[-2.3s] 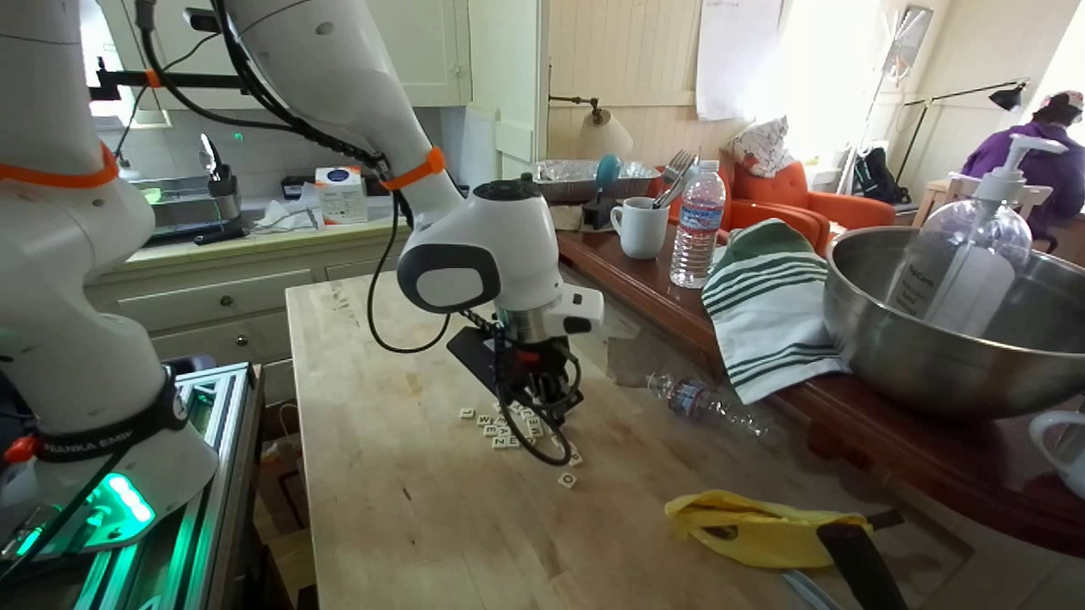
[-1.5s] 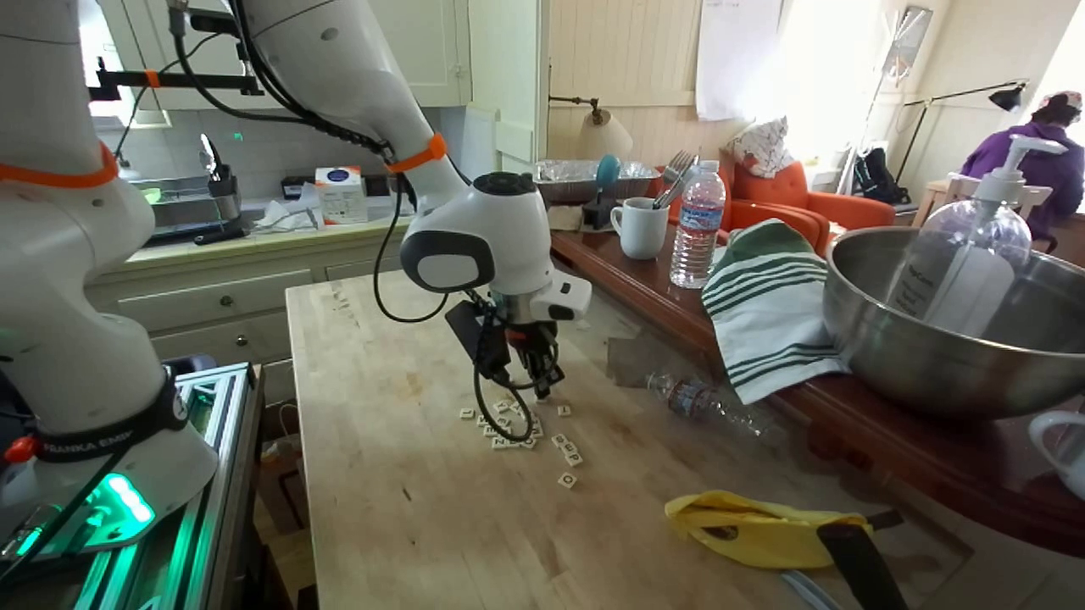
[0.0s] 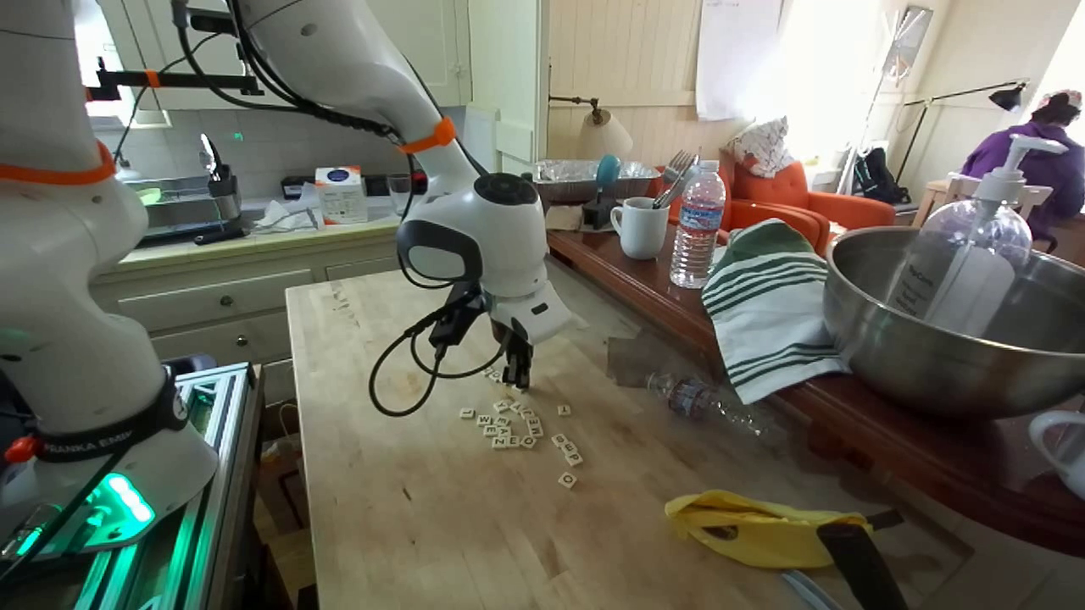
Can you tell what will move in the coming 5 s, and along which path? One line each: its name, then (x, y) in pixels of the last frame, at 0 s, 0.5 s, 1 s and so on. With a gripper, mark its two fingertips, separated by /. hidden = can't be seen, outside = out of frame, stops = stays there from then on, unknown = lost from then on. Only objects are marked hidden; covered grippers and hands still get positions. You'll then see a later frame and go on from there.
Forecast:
cream letter tile: (558, 439) (558, 439) (558, 439) (558, 439) (558, 439) (558, 439) (558, 439) (558, 439) (564, 436) (555, 424) (545, 412)
gripper: (523, 386)/(523, 385) (514, 383)/(514, 382) (513, 382)/(513, 382) (519, 373)/(519, 372) (528, 383)/(528, 382) (553, 415)/(552, 415) (564, 427)/(564, 426) (561, 437)/(561, 437) (567, 433)/(567, 433) (560, 412)/(560, 412) (549, 407)/(549, 406)

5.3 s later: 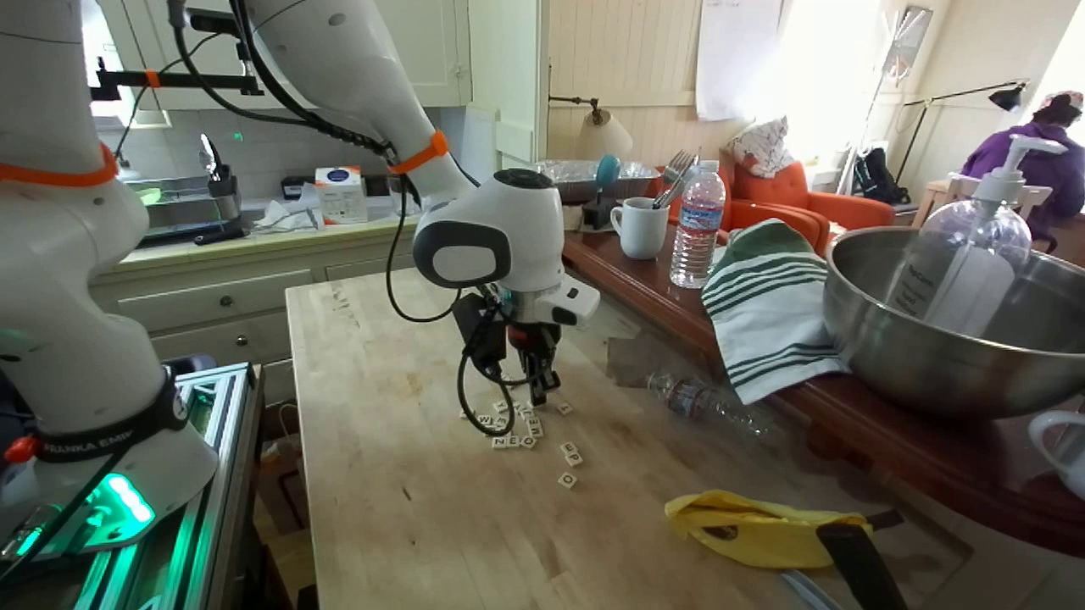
cream letter tile: (539, 405) (533, 397) (529, 393) (524, 390) (520, 389) (518, 388) (517, 388) (517, 388) (517, 388) (517, 388) hidden
gripper: (539, 403)/(539, 402) (532, 393)/(531, 392) (529, 389)/(529, 389) (525, 387)/(525, 387) (521, 387)/(522, 387) (521, 387)/(521, 387) (519, 383)/(519, 383) (515, 386)/(515, 385) (511, 398)/(512, 397) stops

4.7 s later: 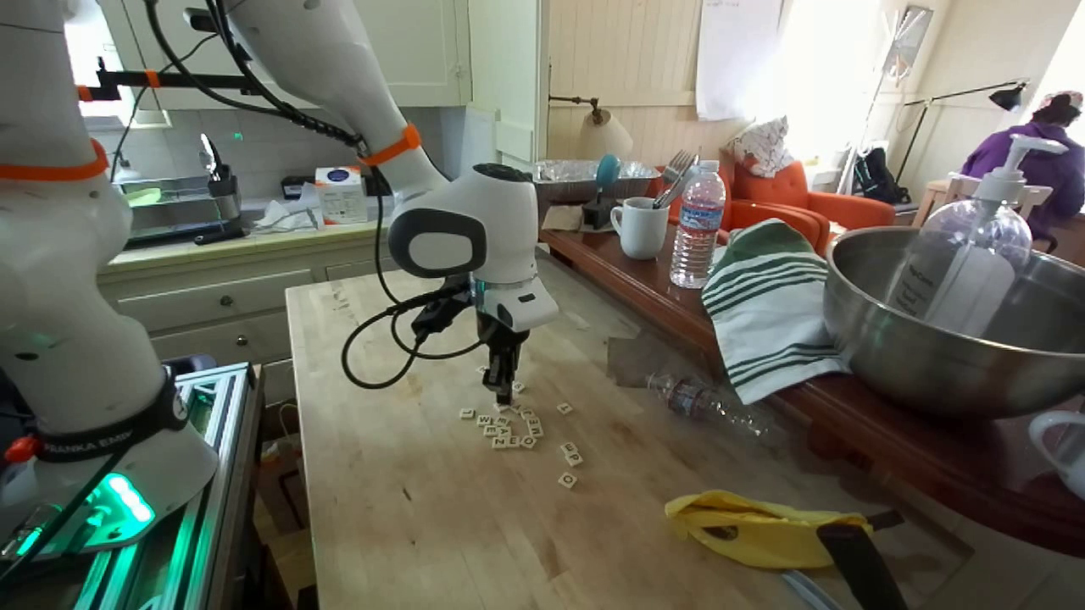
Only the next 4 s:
cream letter tile: (502, 407) (519, 411) (526, 412) (533, 412) (537, 412) stops
cream letter tile: (517, 407) (535, 411) (539, 413) (543, 415) (542, 414) (543, 416) (548, 421) stops
cream letter tile: (536, 432) (536, 432) (543, 439) (551, 446) stops
gripper: (505, 402)/(505, 401) (521, 405)/(521, 405) (542, 424)/(543, 423) (546, 418)/(546, 418) (541, 405)/(541, 405) (536, 401)/(537, 400) (544, 417)/(544, 416) (541, 397)/(541, 397) (524, 360)/(520, 353)

